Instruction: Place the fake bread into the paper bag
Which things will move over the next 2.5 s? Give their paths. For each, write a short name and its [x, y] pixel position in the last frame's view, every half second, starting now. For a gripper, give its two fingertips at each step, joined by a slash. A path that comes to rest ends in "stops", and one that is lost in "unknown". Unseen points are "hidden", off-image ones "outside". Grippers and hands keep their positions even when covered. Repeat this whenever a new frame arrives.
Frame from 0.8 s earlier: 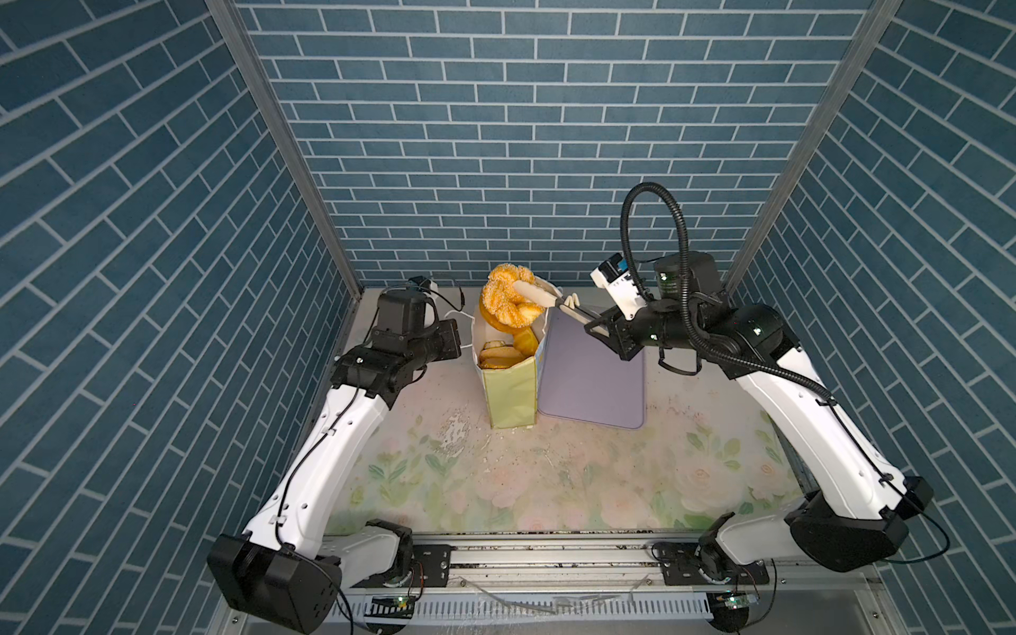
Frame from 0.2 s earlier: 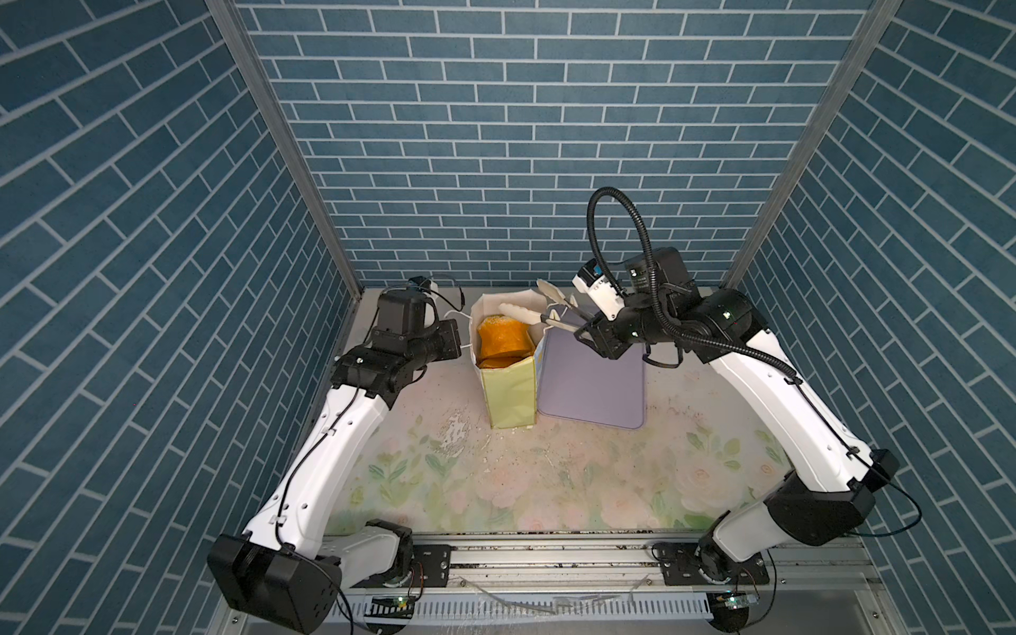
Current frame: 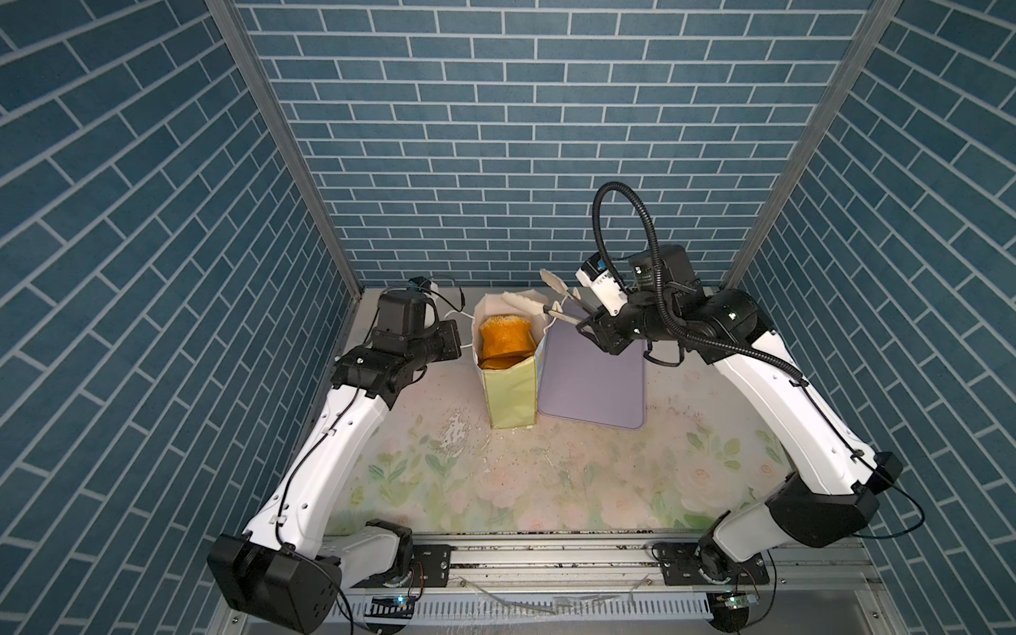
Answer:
tongs with cream tips: [557, 306] [620, 284] [683, 320] [676, 379] [672, 391] [671, 394]
robot's left gripper: [454, 332]/[456, 332] [435, 315]/[460, 311] [350, 331]/[376, 318] [362, 360]/[387, 348] [363, 372]/[388, 362] [390, 390]/[416, 386]
robot's right gripper: [578, 328]/[594, 315] [637, 286]/[657, 278] [695, 359]/[715, 360] [682, 398]/[702, 400] [682, 393]/[723, 400] [672, 387]/[710, 391]

